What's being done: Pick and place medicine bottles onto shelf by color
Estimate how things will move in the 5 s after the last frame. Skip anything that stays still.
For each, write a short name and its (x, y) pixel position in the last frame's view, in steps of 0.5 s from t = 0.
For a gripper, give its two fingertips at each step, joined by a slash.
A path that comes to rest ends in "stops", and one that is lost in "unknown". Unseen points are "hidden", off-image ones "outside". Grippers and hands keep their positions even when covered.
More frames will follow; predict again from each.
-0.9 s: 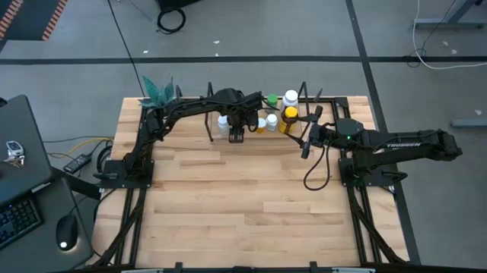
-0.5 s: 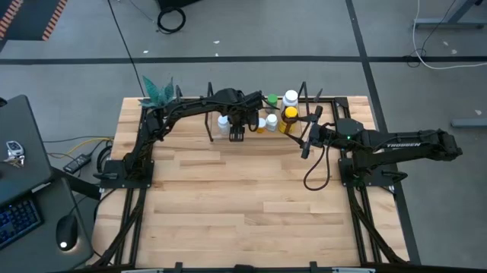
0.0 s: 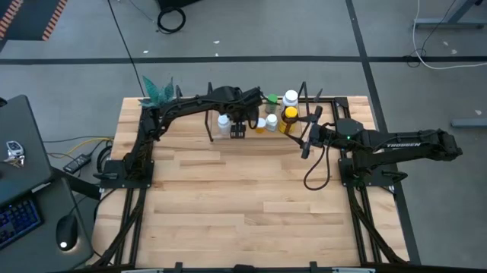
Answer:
robot's left gripper: (242, 116)/(241, 128) (255, 101)/(256, 115) (258, 110)/(257, 120) (253, 120)/(252, 128) (235, 123)/(235, 131) (216, 123)/(217, 130) (197, 129)/(198, 136) (186, 138)/(186, 144) (184, 150)/(184, 155) (186, 160)/(185, 163) (186, 166)/(186, 167)
robot's right gripper: (285, 133)/(289, 118) (285, 134)/(289, 120) (297, 134)/(301, 118) (324, 136)/(324, 123) (316, 138)/(317, 128) (307, 139)/(308, 131) (311, 125)/(313, 120) (313, 121)/(316, 116) stops

